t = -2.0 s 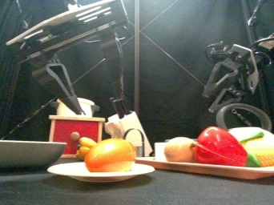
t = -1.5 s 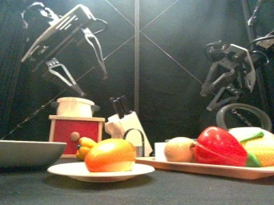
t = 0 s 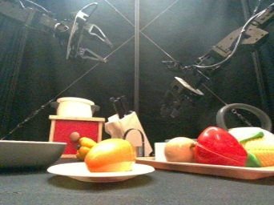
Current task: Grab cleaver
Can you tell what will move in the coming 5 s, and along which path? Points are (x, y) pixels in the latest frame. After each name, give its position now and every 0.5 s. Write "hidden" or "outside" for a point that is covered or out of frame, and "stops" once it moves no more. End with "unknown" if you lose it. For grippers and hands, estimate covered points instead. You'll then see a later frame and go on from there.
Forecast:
robot's left gripper: (100, 50) (105, 50) (107, 41) (110, 30) (114, 29) (120, 24) (122, 8) (124, 12) (125, 15) (121, 10) outside
robot's right gripper: (172, 109) (171, 107) (171, 106) (171, 106) (171, 107) (171, 106) (171, 107) (171, 107) (171, 108) (172, 109) (168, 112)

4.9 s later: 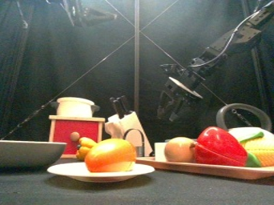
robot's left gripper: (104, 1) outside outside outside (109, 12) (104, 30) (87, 55) (73, 40) (79, 2) outside outside
robot's right gripper: (170, 111) (163, 115) (164, 115) (164, 115) (165, 115) (158, 105) (156, 102) (153, 98) stops

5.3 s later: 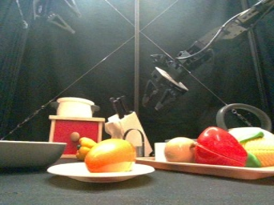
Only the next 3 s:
robot's left gripper: (70, 19) (76, 31) (83, 39) (85, 63) (97, 77) (106, 90) (110, 97)
robot's right gripper: (155, 101) (161, 102) (166, 101) (164, 107) (159, 112) (160, 115) (159, 116)

